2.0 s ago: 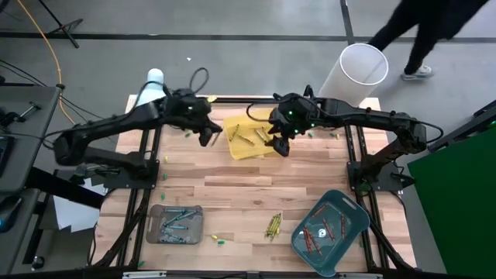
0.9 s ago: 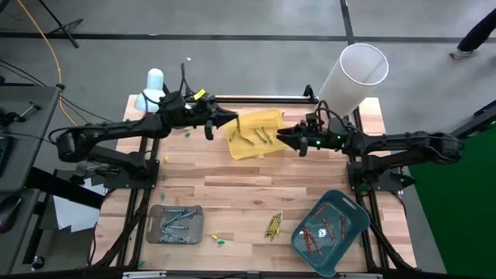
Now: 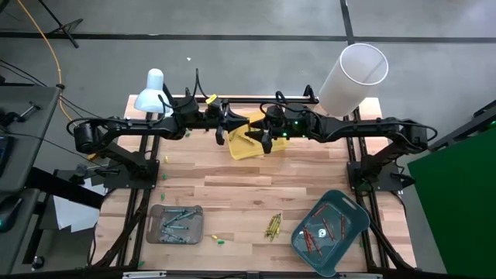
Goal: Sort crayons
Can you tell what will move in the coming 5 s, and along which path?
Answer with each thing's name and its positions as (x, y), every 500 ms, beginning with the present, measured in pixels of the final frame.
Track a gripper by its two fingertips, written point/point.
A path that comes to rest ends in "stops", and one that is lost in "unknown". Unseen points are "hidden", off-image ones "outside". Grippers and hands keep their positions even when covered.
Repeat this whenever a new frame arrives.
yellow crayon: (249, 127) (262, 124) (272, 122) hidden hidden hidden (278, 128) stops
robot's left gripper: (249, 120)/(249, 120) (249, 120)/(249, 121) (225, 110)/(227, 114) (226, 113)/(228, 116) stops
robot's right gripper: (246, 133)/(249, 125) (248, 128)/(248, 127) (272, 125)/(272, 125) (268, 127)/(269, 127) (267, 131)/(270, 130) (266, 142)/(270, 136) (282, 200)/(276, 190) (271, 216)/(264, 208) stops

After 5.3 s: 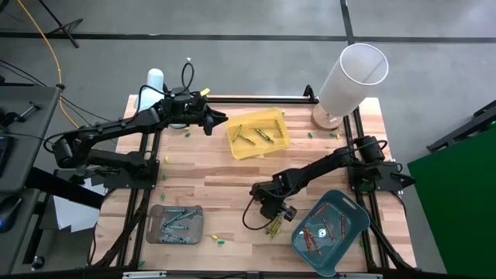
yellow crayon: (271, 224) (267, 216) hidden (277, 164) (266, 135) (254, 115) (246, 114) (242, 114) (241, 114) hidden hidden
robot's left gripper: (225, 116)/(227, 119) (223, 113)/(225, 115) (211, 98)/(213, 101) (211, 99)/(213, 102) (223, 102)/(225, 106) (238, 111)/(239, 120) (239, 106)/(241, 118) (242, 107)/(244, 121) (243, 107)/(245, 118) (242, 108)/(242, 109) (237, 107)/(237, 107)
robot's right gripper: (271, 213)/(267, 211) (270, 206)/(270, 206) (281, 180)/(281, 180) (291, 169)/(291, 169) (265, 140)/(265, 140) (257, 119)/(257, 119) (246, 121)/(246, 121) (245, 121)/(245, 121) (245, 121)/(245, 121) (247, 119)/(247, 117) (279, 109)/(284, 102)

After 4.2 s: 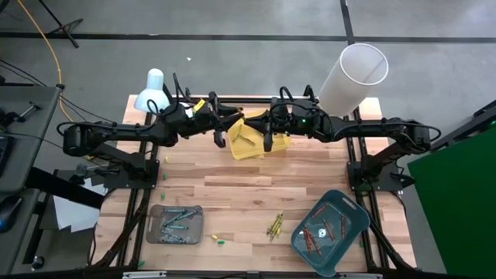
yellow crayon: (241, 114) hidden hidden hidden (256, 136) (258, 136) stops
robot's left gripper: (243, 109)/(244, 114) (232, 100)/(232, 100) (249, 111)/(249, 111) (250, 131)/(250, 131) (252, 124)/(252, 124) (245, 134)/(245, 135) (245, 134)/(248, 136) (249, 127)/(252, 133) (224, 127)/(225, 134) (219, 124)/(221, 130) (219, 124)/(221, 131)
robot's right gripper: (245, 121)/(245, 121) (260, 110)/(263, 105) (280, 110)/(286, 103) (281, 113)/(287, 106) (281, 113)/(287, 106) (281, 113)/(287, 106) (281, 113)/(287, 106) (279, 119)/(283, 112) (277, 130)/(279, 122) (273, 169)/(272, 161) (288, 214)/(281, 207)

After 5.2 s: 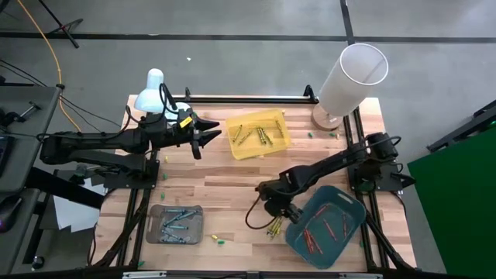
robot's left gripper: (219, 124)/(221, 131) (219, 124)/(221, 131) (219, 124)/(221, 131) (219, 124)/(221, 131) (219, 125)/(221, 131) (219, 125)/(221, 132) (219, 126)/(221, 133) (219, 127)/(221, 133) (219, 127)/(221, 133) (215, 122)/(217, 128) (208, 110)/(210, 116)
robot's right gripper: (280, 216)/(273, 209) (276, 214)/(269, 207) (296, 215)/(288, 208) (294, 208)/(287, 203) (270, 215)/(264, 210) (273, 216)/(268, 212) (276, 219)/(271, 215) (274, 216)/(269, 211) (272, 214)/(268, 210) (272, 209)/(272, 208) (284, 173)/(284, 173)

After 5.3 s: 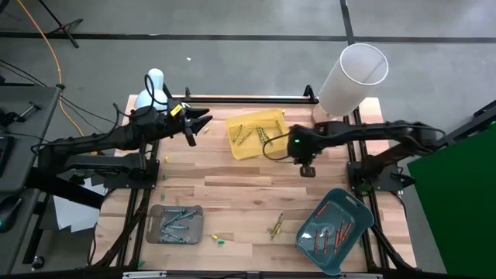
yellow crayon: hidden (265, 134) (261, 118) (261, 118) (261, 117) (258, 117) (241, 123) (239, 124) hidden hidden hidden
robot's left gripper: (209, 110)/(212, 116) (211, 114)/(214, 120) (219, 121)/(220, 128) (224, 123)/(225, 129) (232, 124)/(233, 130) (236, 123)/(237, 130) (242, 119)/(243, 127) (242, 123)/(243, 124) (233, 112)/(233, 112) (247, 117)/(247, 117) (256, 131)/(256, 131)
robot's right gripper: (295, 162)/(295, 162) (269, 140)/(269, 140) (264, 127)/(264, 127) (264, 127)/(264, 127) (264, 127)/(264, 127) (261, 124)/(261, 124) (243, 131)/(243, 131) (242, 132)/(242, 132) (258, 121)/(261, 115) (280, 117)/(287, 109) (284, 113)/(293, 107)

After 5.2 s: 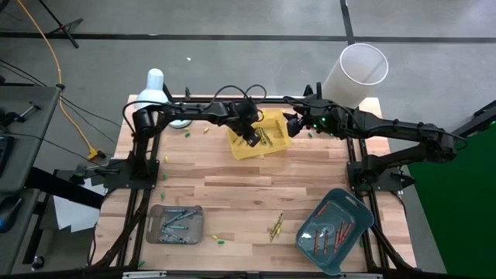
robot's left gripper: (253, 136)/(253, 136) (251, 137)/(251, 137) (251, 135)/(254, 138) (251, 117)/(255, 122) (227, 114)/(229, 121) (215, 116)/(216, 124) (215, 116)/(217, 124) (215, 119)/(217, 126) stops
robot's right gripper: (285, 114)/(293, 108) (285, 114)/(294, 109) (285, 114)/(293, 109) (284, 116)/(292, 110) (277, 130)/(282, 122) (271, 140)/(273, 131) (282, 207)/(275, 197) (278, 219)/(269, 211) (280, 217)/(271, 210) (279, 215)/(270, 208) (277, 213)/(272, 208)

